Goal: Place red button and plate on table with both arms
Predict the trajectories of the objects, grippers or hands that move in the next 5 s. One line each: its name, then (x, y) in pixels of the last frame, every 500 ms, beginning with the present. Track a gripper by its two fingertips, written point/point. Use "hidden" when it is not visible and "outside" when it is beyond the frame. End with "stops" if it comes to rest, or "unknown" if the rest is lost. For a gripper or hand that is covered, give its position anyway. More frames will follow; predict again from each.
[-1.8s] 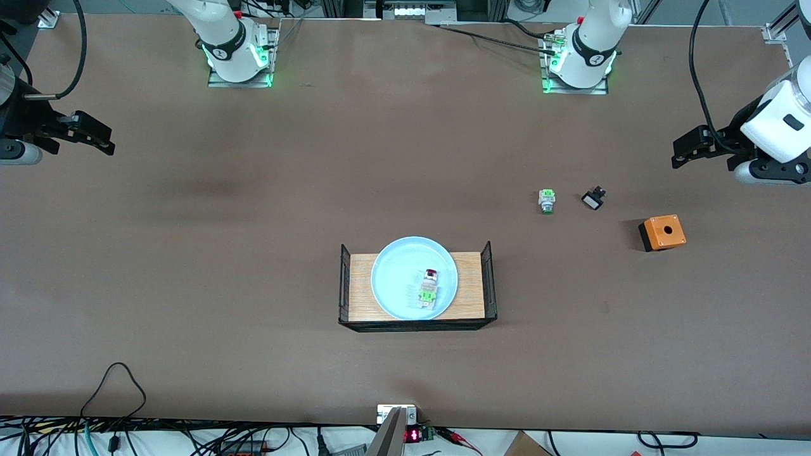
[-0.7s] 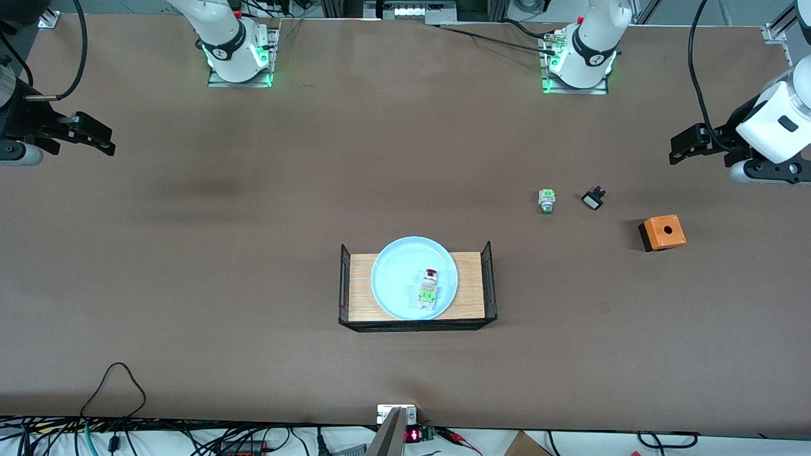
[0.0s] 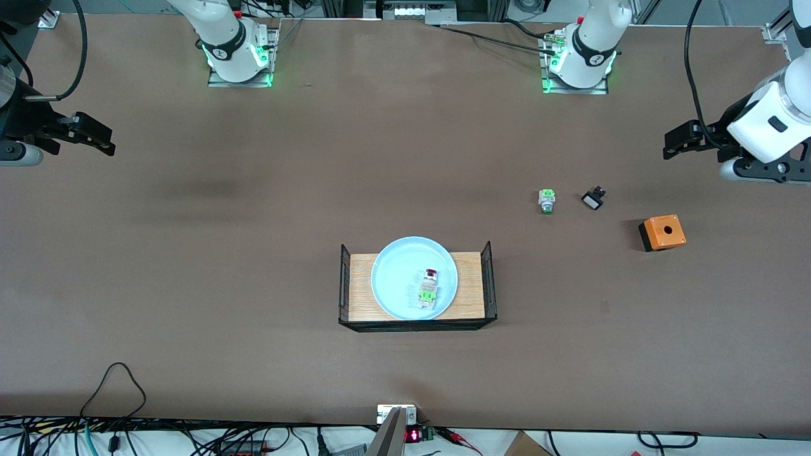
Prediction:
red button with white and green body: (428, 289) (428, 289) (428, 289) (428, 289) (428, 289) (428, 289) (428, 289) (428, 289) (428, 289) (447, 271) (490, 243)
robot's left gripper: (666, 154)/(716, 158) (626, 150)/(669, 159) (554, 151)/(599, 165) (476, 169)/(522, 180) (429, 228)/(472, 237) (409, 264)/(450, 273) (403, 275)/(443, 280) (402, 279)/(442, 285) (416, 287)/(437, 291) (426, 281)/(445, 283) (476, 231)/(496, 232)

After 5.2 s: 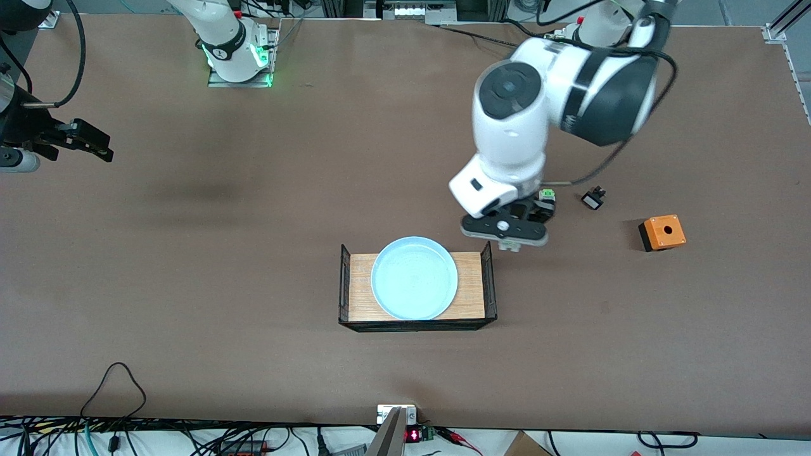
red button with white and green body: (512, 232) (584, 248) hidden hidden hidden hidden (601, 262) stops
robot's left gripper: (499, 227)/(520, 230) (572, 243)/(591, 248) (595, 254)/(612, 259) (595, 255)/(610, 259) (594, 265)/(609, 269) (586, 261)/(616, 269) (582, 247)/(619, 257) (599, 225)/(641, 235) (643, 187)/(694, 197) (687, 185)/(738, 189) (687, 158)/(739, 161)
robot's right gripper: (58, 156)/(108, 157) (58, 157)/(108, 159) (63, 156)/(113, 157) (123, 146)/(166, 148) (241, 136)/(284, 139) (318, 154)/(355, 170) (356, 177)/(387, 200) (365, 206)/(389, 232) (367, 228)/(388, 255) (370, 237)/(390, 263) (378, 242)/(391, 261)

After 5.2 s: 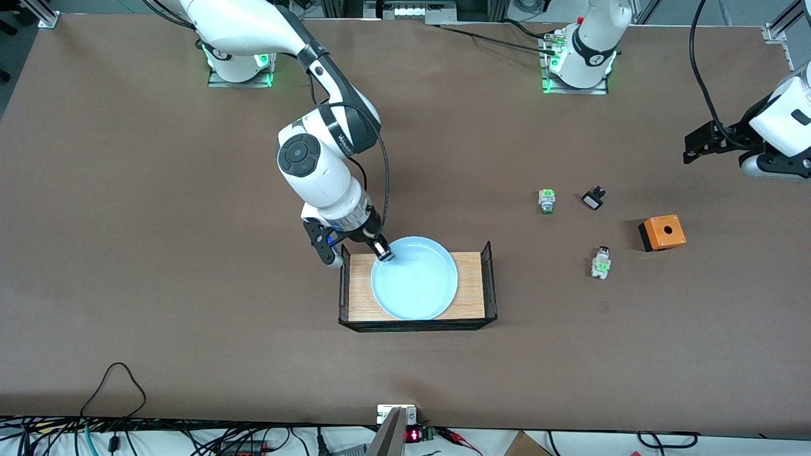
light blue plate: (414, 279) (414, 280) (414, 281) (413, 274) (393, 269) (319, 260) (259, 247) (237, 234) (231, 219) (226, 203) (224, 192)
robot's right gripper: (382, 246)/(390, 258) (390, 250)/(390, 251) (391, 251)/(392, 251) (395, 247)/(396, 248) (371, 235)/(372, 236) (286, 228)/(287, 229) (215, 228)/(216, 228) (187, 221)/(188, 222) (172, 201)/(173, 201) (177, 200)/(178, 200) (190, 192)/(191, 192)

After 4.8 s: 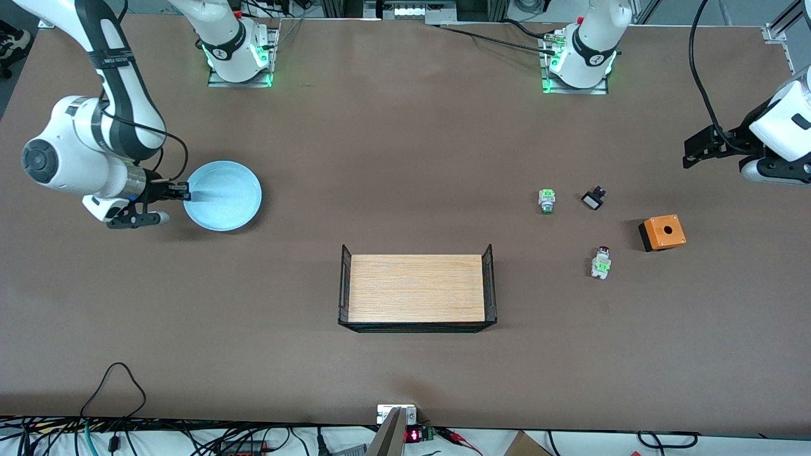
robot's right gripper: (185, 197)/(186, 197) (192, 188)/(192, 188) (192, 185)/(195, 184) (165, 188)/(191, 184) (154, 191)/(189, 189) (112, 189)/(154, 185) (59, 192)/(111, 192) (58, 178)/(106, 181) (61, 171)/(109, 174) (58, 172)/(106, 175) (49, 166)/(99, 169)

